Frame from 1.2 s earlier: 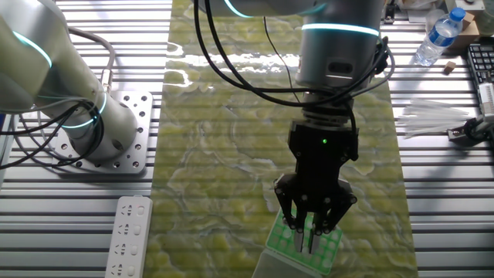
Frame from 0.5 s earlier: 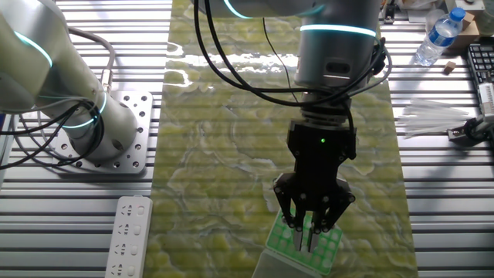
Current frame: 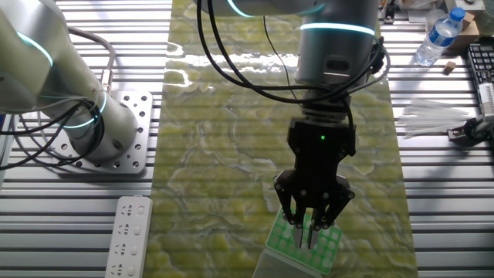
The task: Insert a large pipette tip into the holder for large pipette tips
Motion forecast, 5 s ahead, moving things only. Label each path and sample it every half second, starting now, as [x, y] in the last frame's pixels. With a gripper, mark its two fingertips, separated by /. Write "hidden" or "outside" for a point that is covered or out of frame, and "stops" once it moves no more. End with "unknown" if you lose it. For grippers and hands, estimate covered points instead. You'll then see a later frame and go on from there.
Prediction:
gripper: [301, 243]/[307, 244] [302, 241]/[308, 242] [302, 239]/[308, 240] [302, 238]/[308, 239] [302, 237]/[308, 238] [302, 235]/[308, 236] [299, 234]/[313, 235] [303, 223]/[318, 226] [313, 195]/[313, 195] [319, 167]/[319, 167] [331, 144]/[331, 144]

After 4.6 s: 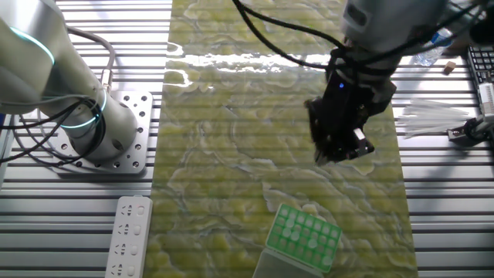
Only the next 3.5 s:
gripper: [322, 161]/[322, 161] [333, 141]/[333, 141] [340, 123]/[340, 123] [343, 123]/[343, 123] [345, 124]/[345, 124] [345, 124]/[345, 124] [352, 122]/[352, 122] [345, 117]/[345, 117]

